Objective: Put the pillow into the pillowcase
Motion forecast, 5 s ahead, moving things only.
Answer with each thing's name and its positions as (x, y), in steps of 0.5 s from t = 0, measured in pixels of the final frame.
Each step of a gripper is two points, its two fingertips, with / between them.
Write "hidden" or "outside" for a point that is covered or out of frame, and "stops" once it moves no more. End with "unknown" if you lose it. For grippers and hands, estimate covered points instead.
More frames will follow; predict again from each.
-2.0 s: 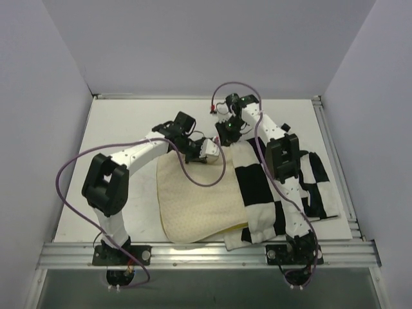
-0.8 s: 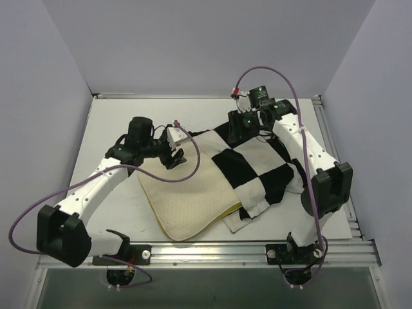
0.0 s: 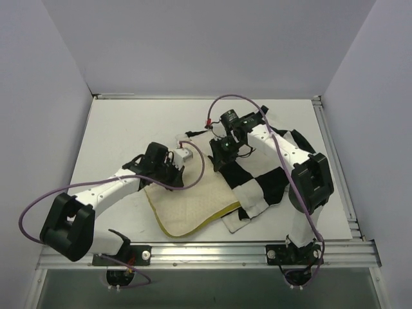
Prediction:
cream pillow with yellow edge: (210, 178) (206, 175) (206, 176) (206, 176) (200, 168) (205, 164) (211, 155) (218, 157) (217, 160) (238, 176) (269, 192)
black and white checkered pillowcase: (256, 165) (246, 176) (251, 183) (250, 182) (235, 141) (234, 139) (237, 138) (253, 143) (257, 150) (265, 148) (271, 144)
robot's left gripper: (183, 185)/(183, 185) (190, 162)/(190, 162) (178, 163)/(188, 176) (186, 200)/(185, 216) (209, 196)/(209, 196) (218, 186)/(218, 186) (226, 159)/(226, 159) (214, 175)/(222, 179) (166, 137)/(180, 144) (191, 173)/(192, 176) (192, 159)/(201, 169)
robot's right gripper: (214, 171)/(216, 170) (188, 167)/(189, 167) (211, 179)/(222, 176) (244, 193)/(255, 189) (250, 148)/(263, 147) (247, 187)/(260, 189) (230, 192)/(231, 191) (233, 192)/(237, 191) (221, 163)/(232, 158) (252, 184)/(263, 177) (255, 193)/(268, 180)

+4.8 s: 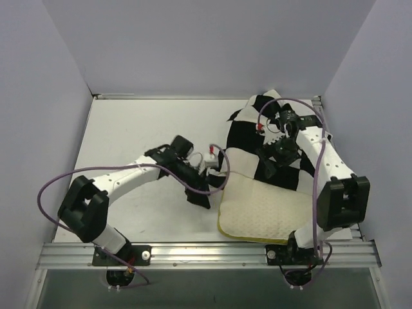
cream pillow with yellow edge: (269, 192) (268, 192) (253, 183) (239, 174) (224, 165) (226, 164) (224, 159) (220, 154) stops
black and white checkered pillowcase: (272, 145) (267, 142) (220, 146) (176, 150) (180, 136) (185, 135) (183, 135) (181, 135) (181, 135) (181, 135) (192, 137)
robot's left gripper: (210, 194)/(210, 206) (205, 164)/(215, 169) (208, 184)/(208, 184) (199, 189)/(199, 189) (188, 171)/(192, 174) (175, 162)/(186, 172) (196, 176)/(196, 176) (215, 171)/(215, 171) (186, 148)/(195, 160) (199, 150)/(199, 150) (197, 153)/(200, 156)
robot's right gripper: (267, 177)/(282, 167) (260, 207)/(274, 196) (258, 189)/(266, 185) (234, 164)/(247, 156) (226, 195)/(240, 180) (229, 196)/(230, 195) (225, 181)/(226, 180) (213, 161)/(215, 161) (213, 174)/(214, 175) (212, 175)/(214, 176) (206, 167)/(208, 168)

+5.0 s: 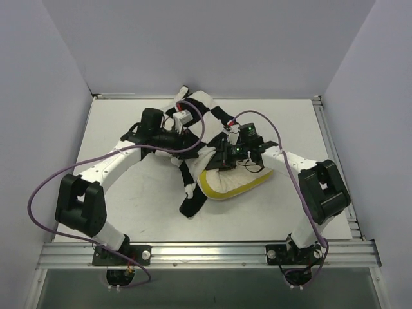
cream pillow with yellow edge: (220, 153) (215, 138) (216, 140) (216, 137) (214, 146) (213, 157) (212, 162) (213, 163) (209, 163) (208, 163) (203, 149)
black and white checkered pillowcase: (192, 137) (184, 126) (184, 126) (185, 124) (192, 141) (198, 153) (200, 156) (200, 156) (197, 158) (196, 158) (200, 152)
robot's left gripper: (197, 153)/(200, 156) (196, 197)/(193, 216) (208, 184)/(204, 202) (210, 180)/(210, 180) (230, 219)/(230, 219) (213, 195)/(211, 213) (225, 169)/(229, 188) (249, 179)/(250, 200) (239, 184)/(239, 198) (237, 176)/(238, 197) (231, 174)/(231, 174)
robot's right gripper: (206, 167)/(208, 168) (204, 139)/(205, 140) (204, 145)/(205, 146) (205, 145)/(207, 146) (196, 152)/(197, 153) (198, 175)/(206, 175) (256, 157)/(265, 159) (263, 174)/(274, 176) (273, 164)/(284, 166) (263, 177)/(265, 177) (266, 192)/(268, 192)

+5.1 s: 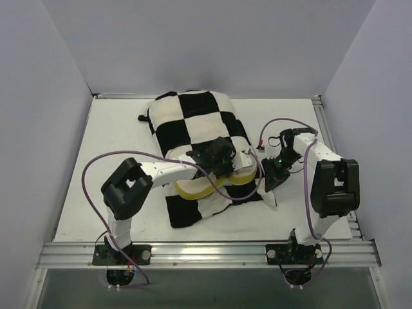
cream pillow with yellow edge: (203, 147) (209, 127) (188, 157) (179, 163) (183, 164) (202, 162) (210, 157) (211, 157) (216, 150) (218, 144) (220, 140)
black and white checkered pillowcase: (200, 151) (209, 145) (189, 156) (182, 161) (188, 166) (211, 169) (220, 161) (220, 160) (221, 155) (223, 151) (225, 145)
robot's left gripper: (227, 168)/(227, 168) (215, 146)/(215, 146) (178, 191)/(178, 191) (165, 195)/(164, 199) (158, 189)/(159, 192) (168, 162)/(170, 171) (166, 171)/(177, 177) (176, 188)/(185, 186) (189, 161)/(189, 161) (183, 162)/(183, 162) (202, 160)/(202, 160)
robot's right gripper: (266, 192)/(268, 192) (263, 195)/(264, 195) (261, 171)/(266, 165) (216, 129)/(226, 125) (213, 160)/(216, 157) (230, 179)/(239, 177) (236, 166)/(249, 163) (239, 174)/(241, 173) (210, 172)/(211, 171) (191, 157)/(192, 156) (236, 164)/(247, 166)

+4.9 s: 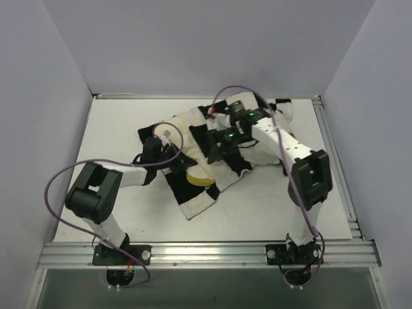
cream pillow with yellow edge: (219, 142) (224, 136) (226, 133) (235, 141) (245, 155) (247, 165) (243, 177) (243, 186) (247, 188) stops
black and white checkered pillowcase: (222, 147) (231, 140) (235, 138) (243, 147) (249, 160) (247, 171) (244, 183) (247, 191) (252, 192) stops
robot's left gripper: (197, 163)/(197, 163) (203, 160)/(203, 160) (202, 158)/(202, 158) (210, 149)/(210, 149) (211, 169)/(211, 169) (202, 179)/(207, 178) (177, 143)/(189, 143) (197, 155)/(198, 155) (200, 157)/(200, 157) (212, 152)/(212, 152) (209, 151)/(210, 149)
robot's right gripper: (208, 163)/(216, 160) (240, 185)/(252, 190) (225, 172)/(226, 173) (198, 182)/(199, 182) (187, 189)/(190, 189) (256, 141)/(267, 141) (239, 173)/(249, 168) (228, 125)/(238, 121) (216, 148)/(221, 147) (203, 148)/(204, 148) (200, 135)/(201, 135)

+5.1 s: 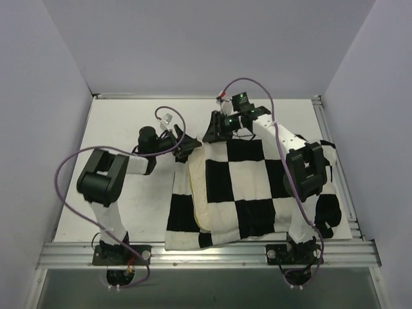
cream pillow with yellow edge: (249, 187) (248, 187) (248, 187) (249, 184) (249, 182) (249, 182) (250, 181) (255, 178) (254, 176) (255, 177) (256, 181)
black and white checkered pillowcase: (253, 192) (253, 191) (253, 191) (251, 187) (250, 185) (250, 185) (251, 185) (259, 187) stops
robot's left gripper: (197, 149)/(201, 144) (165, 160)/(176, 158) (179, 162)/(179, 162) (156, 157)/(156, 157) (136, 144)/(152, 141) (138, 147)/(153, 144) (162, 165)/(172, 164) (194, 163)/(199, 163) (202, 156)/(212, 154) (193, 153)/(195, 152) (173, 153)/(173, 153)
robot's right gripper: (202, 141)/(207, 142) (193, 162)/(210, 150) (193, 175)/(210, 164) (205, 168)/(222, 161) (190, 165)/(208, 152) (193, 172)/(210, 159) (203, 163)/(205, 161) (210, 153)/(212, 153) (208, 148)/(209, 148) (218, 146)/(219, 147) (220, 154)/(221, 154)

